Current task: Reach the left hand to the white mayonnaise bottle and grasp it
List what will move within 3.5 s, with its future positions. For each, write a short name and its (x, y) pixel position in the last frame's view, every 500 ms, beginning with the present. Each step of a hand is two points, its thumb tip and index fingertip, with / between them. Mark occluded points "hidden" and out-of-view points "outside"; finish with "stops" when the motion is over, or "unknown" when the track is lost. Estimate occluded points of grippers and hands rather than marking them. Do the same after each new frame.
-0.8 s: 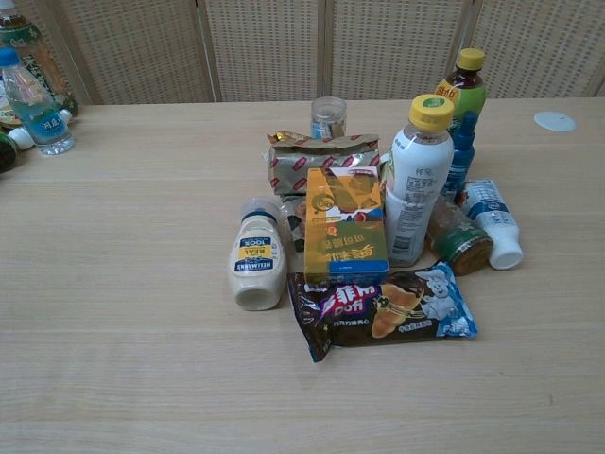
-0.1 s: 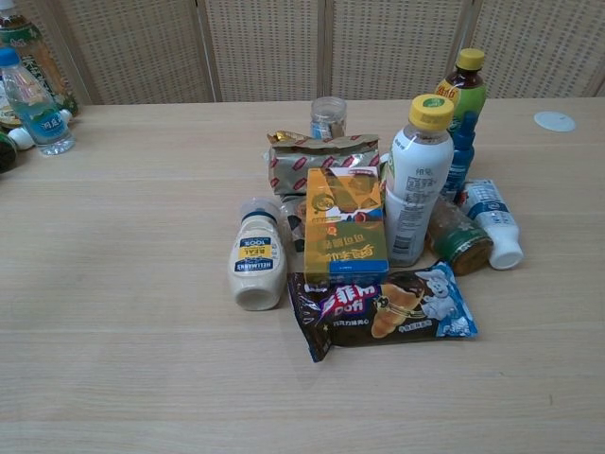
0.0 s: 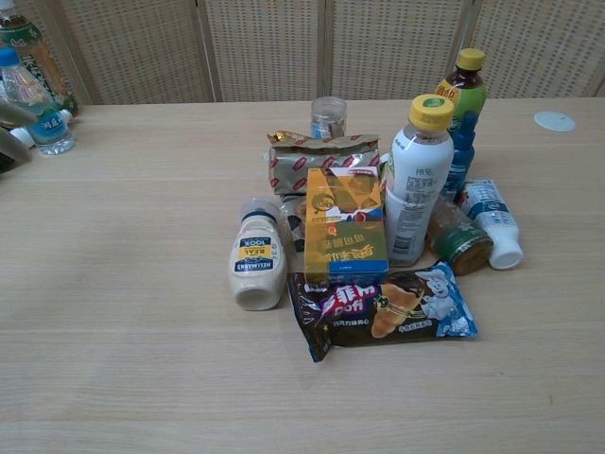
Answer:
white mayonnaise bottle: (257, 256) (257, 256) (257, 256) (257, 256) (257, 256) (256, 260) (239, 235) (217, 190)
five-fingered robot hand: (28, 158)/(36, 119) (69, 254)/(169, 190) (130, 262)/(230, 204) (185, 271)/(282, 218) (209, 280)/(297, 232) (222, 284)/(296, 243) (213, 259)/(276, 219) (192, 219)/(254, 174)

